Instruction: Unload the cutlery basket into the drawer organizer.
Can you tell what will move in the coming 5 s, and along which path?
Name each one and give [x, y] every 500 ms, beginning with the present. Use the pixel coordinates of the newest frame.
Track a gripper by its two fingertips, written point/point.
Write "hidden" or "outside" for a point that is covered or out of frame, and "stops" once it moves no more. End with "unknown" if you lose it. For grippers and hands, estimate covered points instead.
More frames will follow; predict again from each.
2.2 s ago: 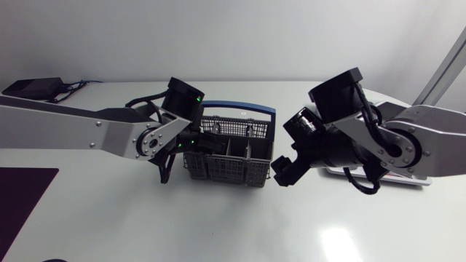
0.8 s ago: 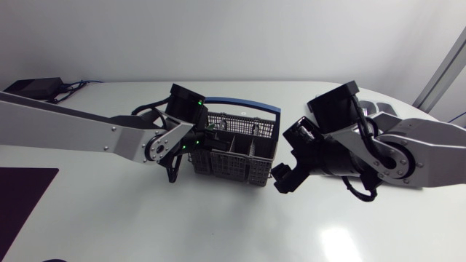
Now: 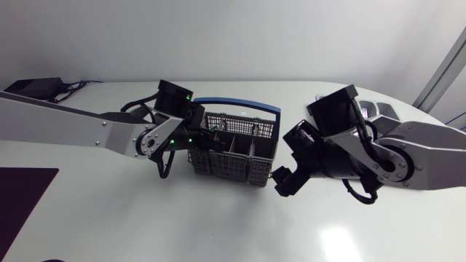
gray cutlery basket with blue handle: [235, 146] [229, 146] [229, 146] [229, 146] [235, 145] [245, 145] [247, 144] stops
light green plastic spoon: [209, 140] [203, 141] [206, 142] [205, 142] [211, 142] [220, 141] [221, 142] hidden hidden [219, 143] [216, 147]
robot's left gripper: [209, 135]/[214, 136] [200, 119]/[205, 121] [202, 131]/[209, 135] [184, 125]/[193, 133] [180, 141]/[188, 148] [194, 156]/[201, 165] [189, 153]/[196, 163] [187, 153]/[194, 163] stops
robot's right gripper: [272, 177]/[294, 157] [272, 177]/[294, 157] [271, 179]/[293, 159] [267, 172]/[289, 150] [232, 146]/[257, 126] [224, 141]/[250, 124] [218, 139]/[241, 125] [218, 133]/[237, 123] [222, 135]/[236, 128] [222, 137]/[226, 135] [219, 140]/[220, 140]

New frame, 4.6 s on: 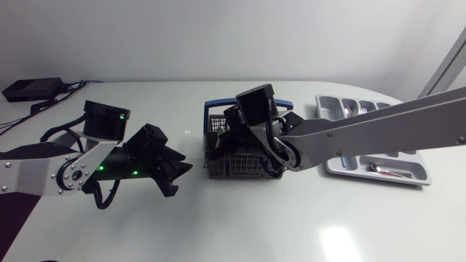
light green plastic spoon: [219, 143] [216, 148] [214, 128] [210, 133] [205, 144] [200, 156] [198, 159] [199, 148] [202, 132] [206, 121] [212, 119]
robot's left gripper: [186, 158]/[194, 167] [185, 156]/[193, 166] [183, 148]/[192, 160] [187, 151]/[195, 168] [195, 160]/[201, 179] [203, 165]/[207, 179] [205, 168]/[207, 175] [208, 170]/[208, 170] [208, 139]/[208, 139] [213, 133]/[213, 133] [216, 128]/[216, 128]
robot's right gripper: [222, 137]/[224, 136] [219, 141]/[220, 141] [220, 118]/[221, 118] [214, 121]/[215, 120] [206, 138]/[207, 137] [203, 143]/[204, 142] [201, 146]/[202, 145] [202, 146]/[207, 142] [206, 141]/[226, 125] [198, 119]/[218, 108] [204, 117]/[210, 113]

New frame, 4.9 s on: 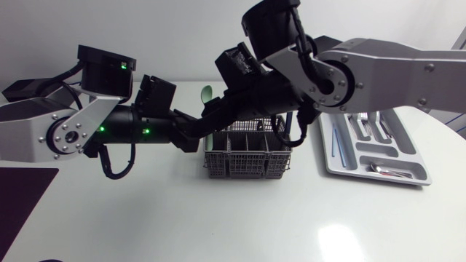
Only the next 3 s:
light green plastic spoon: [208, 118] [228, 122] [247, 125] [338, 153] [390, 159] [398, 163] [394, 168]
robot's left gripper: [216, 129]/[216, 129] [214, 126]/[218, 129] [194, 115]/[206, 123] [177, 114]/[194, 124] [173, 115]/[191, 126] [176, 117]/[194, 129] [180, 129]/[197, 141]
robot's right gripper: [202, 117]/[212, 112] [206, 115]/[208, 114] [241, 126]/[243, 125] [331, 155]/[332, 153] [382, 162]/[382, 161] [392, 166]/[392, 164] [400, 161]/[406, 141]

